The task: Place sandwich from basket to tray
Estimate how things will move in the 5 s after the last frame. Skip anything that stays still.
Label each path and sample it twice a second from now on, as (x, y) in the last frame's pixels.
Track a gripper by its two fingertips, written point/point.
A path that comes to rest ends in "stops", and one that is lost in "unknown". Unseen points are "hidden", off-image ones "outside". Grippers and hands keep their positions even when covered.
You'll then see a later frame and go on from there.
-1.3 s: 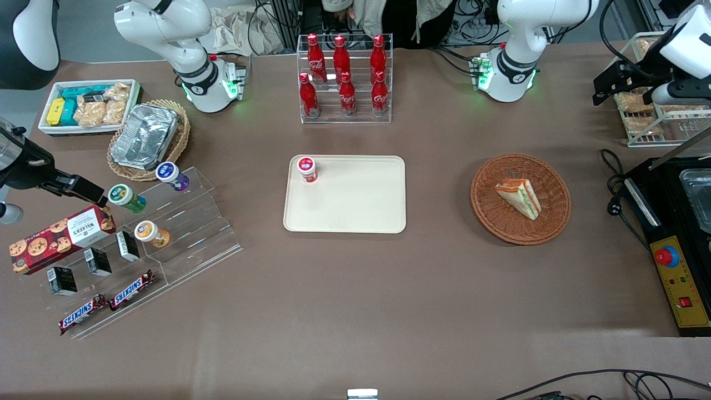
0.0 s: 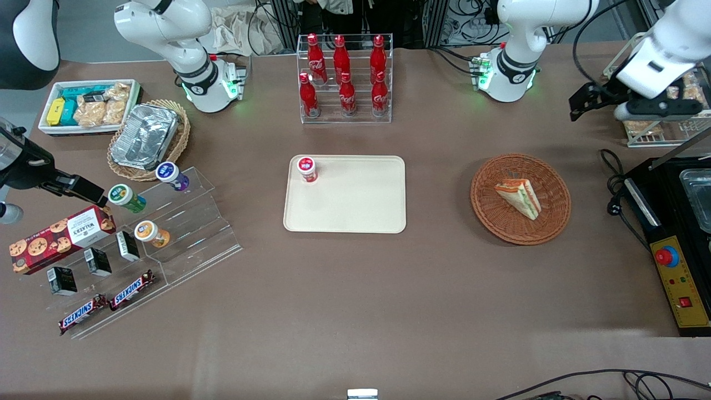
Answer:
wrapped triangular sandwich: (520, 198) (520, 198) (520, 198) (520, 198) (520, 198) (520, 198) (521, 196) (528, 187) (537, 166) (517, 151) (472, 157)
gripper: (572, 118)/(612, 118) (549, 149)/(581, 142) (534, 176)/(559, 161) (526, 194)/(546, 176) (514, 198)/(533, 179) (514, 196)/(533, 178) (515, 197)/(528, 185) (524, 185)/(530, 180) (537, 160)/(541, 157) (522, 134)/(529, 132) (464, 137)/(471, 136)

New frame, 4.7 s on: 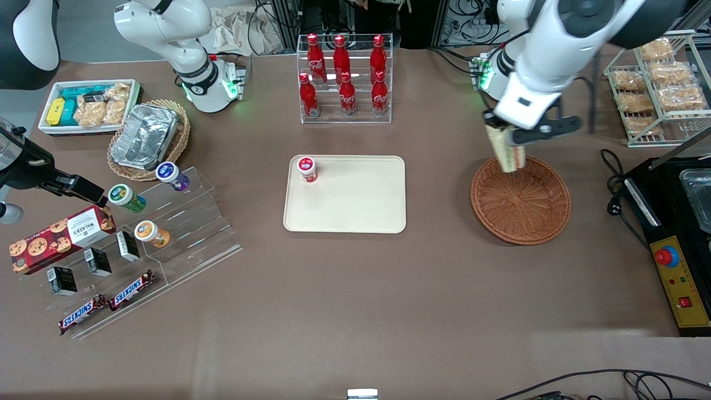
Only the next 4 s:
wrapped triangular sandwich: (505, 147) (448, 164) (408, 187) (392, 197) stops
gripper: (502, 130)/(509, 129) (441, 143)/(447, 143) (400, 170)/(406, 170) (385, 181)/(390, 181) (385, 188)/(390, 188) (380, 187)/(392, 187) (394, 193)/(424, 189) (469, 199)/(505, 190) (545, 184)/(589, 181)

